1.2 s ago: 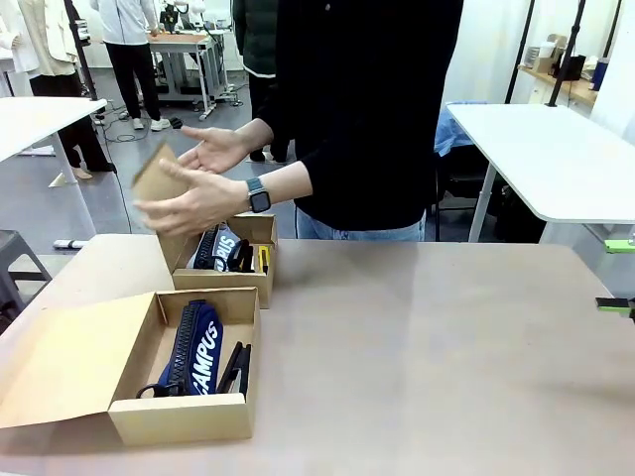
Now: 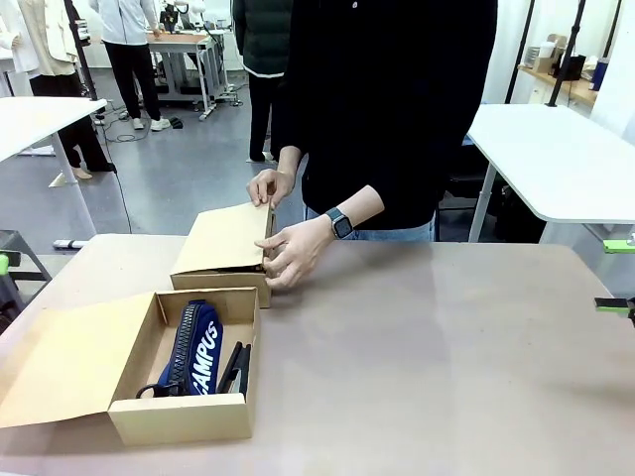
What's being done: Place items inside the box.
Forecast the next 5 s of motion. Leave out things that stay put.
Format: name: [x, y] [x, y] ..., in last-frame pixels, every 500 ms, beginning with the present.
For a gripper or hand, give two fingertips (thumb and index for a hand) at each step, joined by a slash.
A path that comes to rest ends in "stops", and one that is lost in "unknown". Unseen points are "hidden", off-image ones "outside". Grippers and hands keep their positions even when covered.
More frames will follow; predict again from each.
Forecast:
large cardboard box with lid: [136, 365] [136, 365] [136, 365] [136, 365] [136, 365] [135, 364] [135, 362] [134, 350] [133, 339] [153, 349] [173, 358]
hand on the left: [273, 206]/[264, 201] [273, 210]/[265, 205] [277, 216]/[270, 219] [285, 232]/[278, 237] [284, 240]/[277, 247] [277, 242]/[270, 251] [276, 243]/[269, 255] [295, 243]/[287, 256] [314, 244]/[306, 258] [309, 244]/[302, 257] [305, 243]/[298, 257]
hand on the right: [255, 243]/[263, 265] [255, 249]/[262, 263] [259, 263]/[265, 271] [327, 227]/[334, 236] [369, 222]/[376, 232] [395, 236]/[402, 248] [416, 247]/[423, 261] [423, 247]/[430, 261] [431, 247]/[437, 262] [427, 247]/[433, 261] [423, 246]/[429, 261]
robot's left gripper: outside outside outside/[5, 260] outside outside outside/[17, 336] [20, 385]/[46, 340] [20, 337]/[37, 293] [21, 307]/[42, 258] [115, 276]/[132, 229] [192, 326]/[210, 283]

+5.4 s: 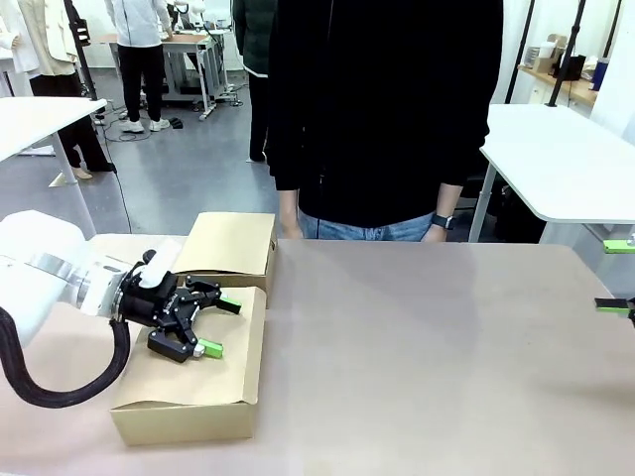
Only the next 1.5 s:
robot's left gripper: [212, 348]/[229, 305] [157, 299]/[177, 259] outside/[7, 285] outside

